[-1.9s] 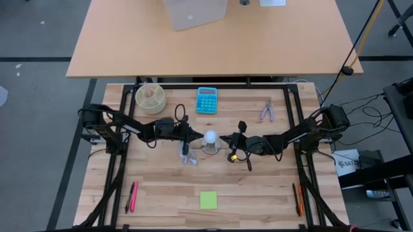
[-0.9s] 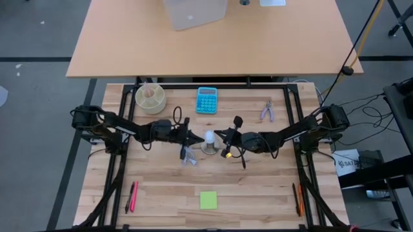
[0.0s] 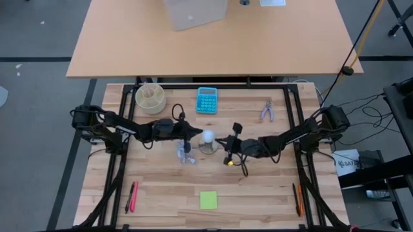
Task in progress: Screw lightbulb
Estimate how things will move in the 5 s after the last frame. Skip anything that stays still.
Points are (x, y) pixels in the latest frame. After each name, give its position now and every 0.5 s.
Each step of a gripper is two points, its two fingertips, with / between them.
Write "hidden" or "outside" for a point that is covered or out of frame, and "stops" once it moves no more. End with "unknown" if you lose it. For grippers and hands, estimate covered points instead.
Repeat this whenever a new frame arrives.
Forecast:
robot's left gripper: (203, 130)/(203, 130) (199, 129)/(199, 129) (201, 141)/(201, 141) (202, 140)/(202, 140) (202, 139)/(202, 139) (202, 138)/(202, 138) (201, 134)/(201, 134) (200, 132)/(200, 132) (198, 141)/(198, 141) (200, 145)/(200, 145) (201, 141)/(201, 141)
robot's right gripper: (215, 140)/(215, 140) (218, 135)/(218, 135) (217, 129)/(217, 129) (215, 128)/(215, 128) (213, 129)/(213, 129) (212, 132)/(212, 132) (213, 138)/(213, 138) (214, 136)/(214, 136) (213, 134)/(213, 134) (212, 135)/(212, 135) (212, 137)/(212, 137)

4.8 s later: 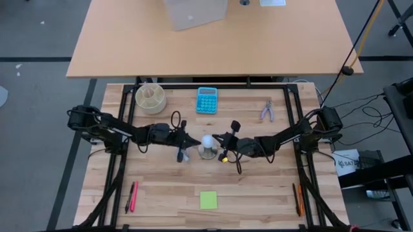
robot's left gripper: (201, 142)/(201, 142) (201, 138)/(201, 138) (198, 134)/(198, 134) (194, 147)/(194, 147) (197, 151)/(197, 151) (198, 149)/(198, 149) (198, 144)/(198, 144) (196, 140)/(196, 140) (194, 150)/(194, 150) (197, 151)/(197, 151) (197, 146)/(197, 146)
robot's right gripper: (212, 137)/(212, 137) (212, 141)/(212, 141) (212, 144)/(212, 144) (211, 138)/(211, 138) (209, 139)/(209, 139) (208, 142)/(208, 142) (209, 148)/(209, 148) (212, 149)/(212, 149) (209, 138)/(209, 138) stops

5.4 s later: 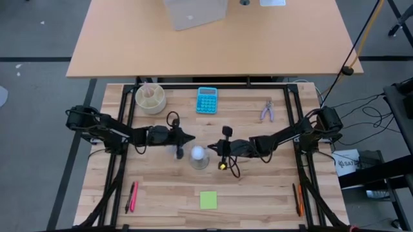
robot's left gripper: (195, 138)/(195, 138) (191, 136)/(191, 136) (185, 153)/(185, 153) (192, 158)/(192, 158) (192, 157)/(192, 157) (192, 155)/(192, 155) (192, 148)/(192, 148) (190, 146)/(190, 146) (189, 158)/(189, 158) (193, 156)/(193, 156) (191, 144)/(191, 144)
robot's right gripper: (208, 147)/(208, 147) (209, 145)/(209, 145) (207, 140)/(207, 140) (206, 144)/(206, 144) (205, 143)/(205, 143) (202, 145)/(202, 145) (205, 153)/(205, 153) (207, 152)/(207, 152) (203, 145)/(203, 145) (203, 147)/(203, 147) (204, 155)/(204, 155)

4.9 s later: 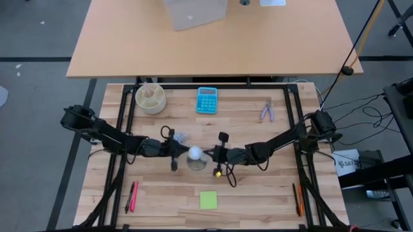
robot's left gripper: (192, 148)/(192, 148) (191, 142)/(191, 142) (185, 156)/(185, 156) (190, 157)/(190, 157) (195, 154)/(195, 154) (192, 157)/(192, 157) (193, 154)/(193, 154) (192, 144)/(192, 144) (190, 148)/(190, 148) (192, 153)/(192, 153) (191, 140)/(191, 140)
robot's right gripper: (203, 152)/(203, 152) (204, 155)/(204, 155) (202, 147)/(202, 147) (201, 147)/(201, 147) (204, 146)/(204, 146) (203, 145)/(203, 145) (203, 146)/(203, 146) (204, 155)/(204, 155) (206, 148)/(206, 148) (203, 143)/(203, 143) (204, 150)/(204, 150)

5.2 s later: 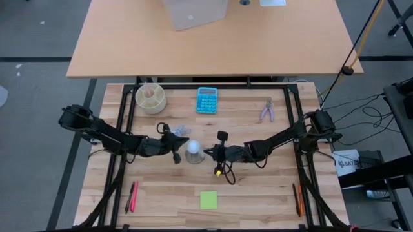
robot's left gripper: (189, 139)/(189, 139) (188, 147)/(188, 147) (189, 150)/(189, 150) (190, 148)/(190, 148) (190, 142)/(190, 142) (187, 136)/(187, 136) (182, 149)/(182, 149) (188, 149)/(188, 149) (193, 147)/(193, 147) (192, 141)/(192, 141) (190, 141)/(190, 141)
robot's right gripper: (204, 151)/(204, 151) (204, 142)/(204, 142) (201, 139)/(201, 139) (200, 140)/(200, 140) (200, 147)/(200, 147) (202, 146)/(202, 146) (201, 141)/(201, 141) (200, 141)/(200, 141) (201, 139)/(201, 139) (202, 146)/(202, 146) (204, 146)/(204, 146)

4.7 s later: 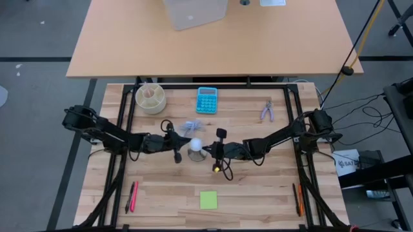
robot's left gripper: (192, 139)/(192, 139) (187, 142)/(187, 142) (189, 145)/(189, 145) (191, 148)/(191, 148) (192, 145)/(192, 145) (190, 136)/(190, 136) (187, 147)/(187, 147) (191, 152)/(191, 152) (191, 151)/(191, 151) (189, 143)/(189, 143) (190, 144)/(190, 144)
robot's right gripper: (202, 148)/(202, 148) (203, 141)/(203, 141) (202, 140)/(202, 140) (202, 140)/(202, 140) (202, 139)/(202, 139) (202, 145)/(202, 145) (202, 140)/(202, 140) (200, 140)/(200, 140) (200, 144)/(200, 144) (200, 150)/(200, 150) (204, 150)/(204, 150)

